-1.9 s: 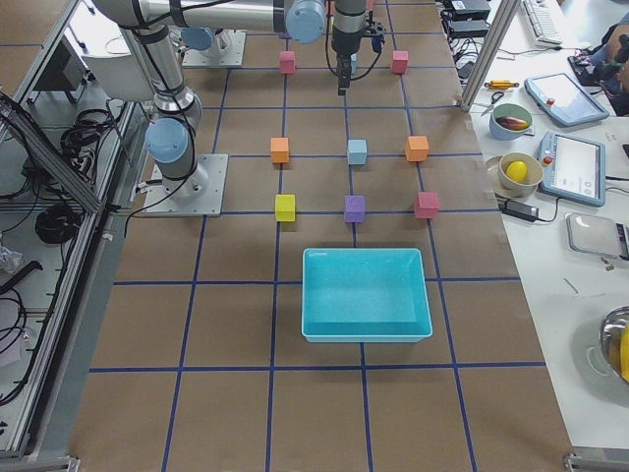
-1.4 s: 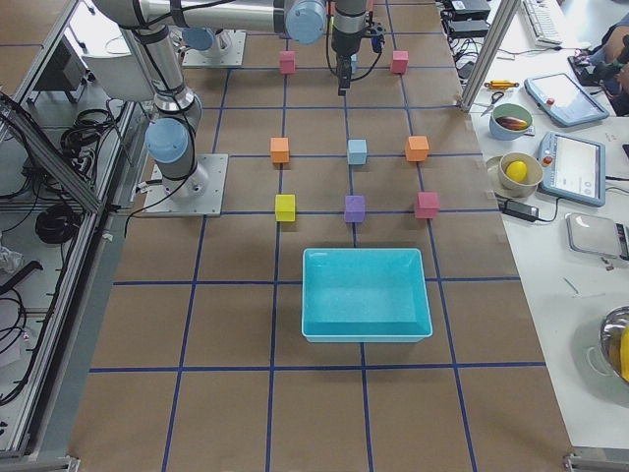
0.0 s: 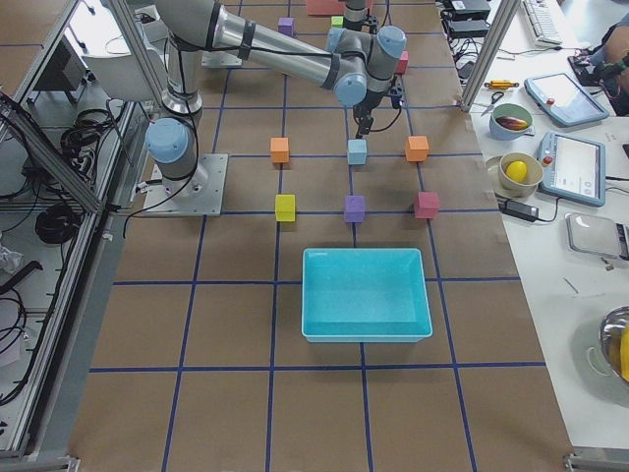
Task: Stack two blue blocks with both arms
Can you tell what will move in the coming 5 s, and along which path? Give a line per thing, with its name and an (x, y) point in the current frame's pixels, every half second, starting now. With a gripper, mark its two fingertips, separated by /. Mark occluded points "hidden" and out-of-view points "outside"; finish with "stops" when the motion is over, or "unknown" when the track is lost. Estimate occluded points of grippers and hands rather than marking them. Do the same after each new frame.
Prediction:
light blue block: (357, 151) (357, 151) (357, 151) (356, 148) (355, 143) (348, 136) (330, 123) (312, 109) (303, 103) stops
robot's left gripper: (349, 51)/(348, 64) (348, 52)/(347, 65) (348, 53)/(348, 66) (348, 54)/(348, 66) (349, 55)/(348, 66) (350, 58)/(349, 65) (352, 56)/(352, 63) (353, 54)/(353, 61) (354, 51)/(354, 58) stops
robot's right gripper: (356, 117)/(358, 136) (362, 129)/(364, 148) (356, 137)/(357, 156) (353, 140)/(354, 158) (355, 143)/(355, 155) (341, 119)/(340, 130) (313, 95)/(311, 104) (304, 94)/(303, 103) (299, 97)/(298, 107) (296, 96)/(295, 105) (295, 95)/(293, 105)

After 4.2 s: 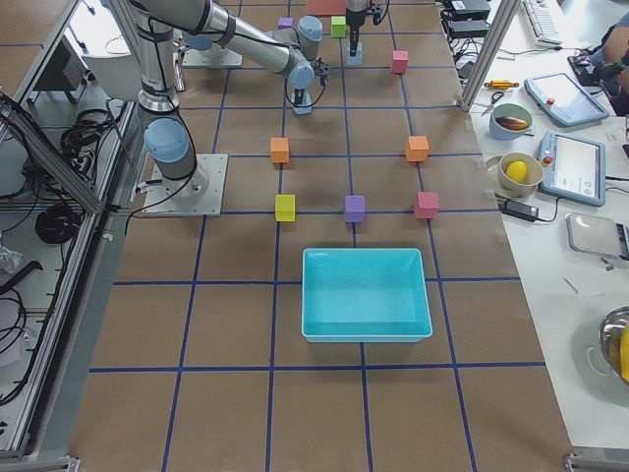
light blue block: (354, 54) (354, 53) (354, 51) (353, 49) (349, 51) (332, 66) (318, 78) (311, 82) (304, 86) stops
robot's left gripper: (354, 49)/(354, 55) (354, 46)/(354, 53) (354, 46)/(354, 52) (354, 44)/(354, 50) (350, 44)/(350, 51) (334, 57)/(333, 65) (314, 76)/(314, 84) (303, 80)/(303, 87) stops
robot's right gripper: (298, 96)/(297, 106) (295, 95)/(294, 105) (295, 96)/(293, 105) (299, 89)/(296, 106) (322, 82)/(318, 100) (347, 88)/(344, 106) (356, 83)/(353, 101) (352, 78)/(350, 97) (350, 78)/(352, 98) (341, 79)/(346, 98) (340, 76)/(344, 96)

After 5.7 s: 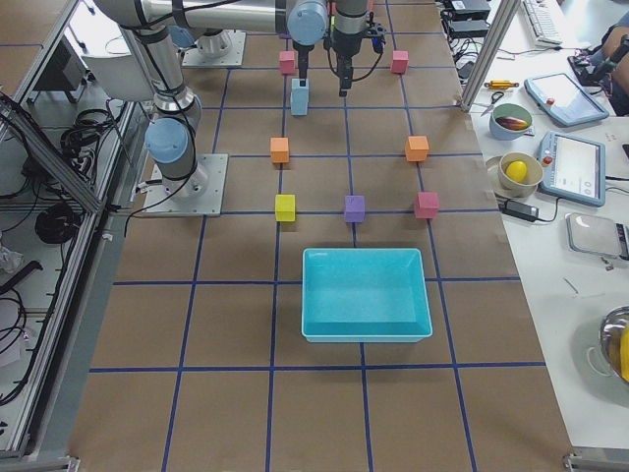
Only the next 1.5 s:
robot's left gripper: (305, 70)/(304, 84) (325, 22)/(324, 35) outside outside

